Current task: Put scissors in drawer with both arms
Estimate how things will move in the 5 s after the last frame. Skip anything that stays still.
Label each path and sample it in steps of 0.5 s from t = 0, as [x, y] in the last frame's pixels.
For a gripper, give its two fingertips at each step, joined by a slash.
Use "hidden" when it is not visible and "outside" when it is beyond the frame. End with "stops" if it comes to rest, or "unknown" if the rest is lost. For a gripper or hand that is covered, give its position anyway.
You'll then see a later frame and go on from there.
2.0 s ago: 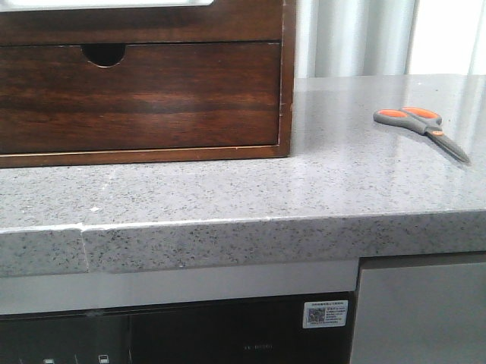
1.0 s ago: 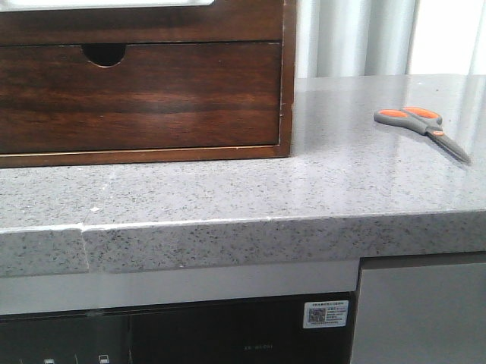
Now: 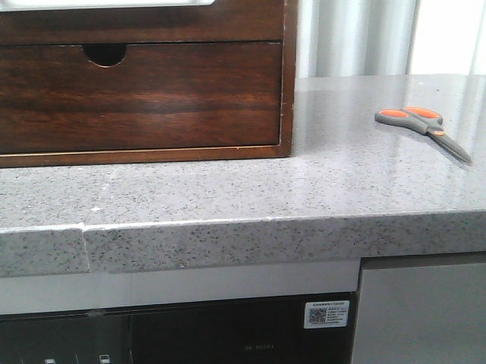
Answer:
left gripper: outside outside outside outside outside outside [48, 7]/[44, 0] [61, 16]/[55, 0] [58, 8]/[56, 0] [58, 7]/[56, 0] [44, 6]/[42, 0]

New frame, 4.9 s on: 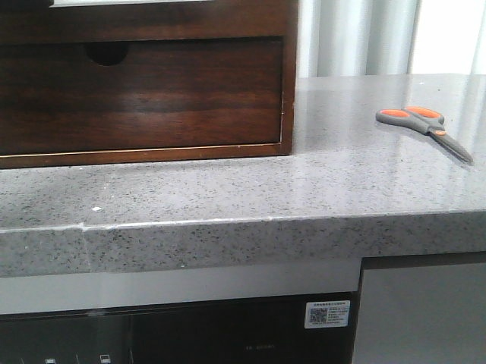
wooden drawer with white handle: [140, 19] [143, 25] [145, 27] [147, 29] stops
left gripper: [52, 5]/[51, 0] [10, 11]/[8, 0] outside outside outside outside outside outside outside outside outside
right gripper: outside outside outside outside outside outside outside [431, 97]/[480, 95] [416, 107]/[462, 104] [406, 119]/[451, 116] [416, 136]/[458, 133]

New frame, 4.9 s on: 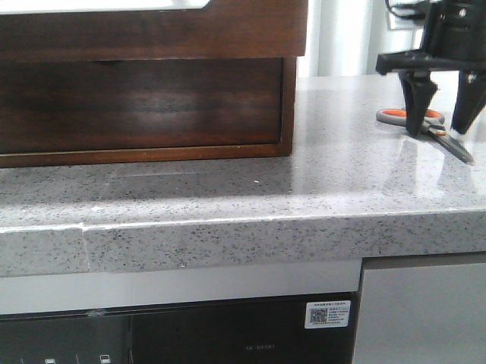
right gripper: [413, 136]/[459, 133] [427, 137]/[451, 136] outside outside outside outside outside outside outside outside outside

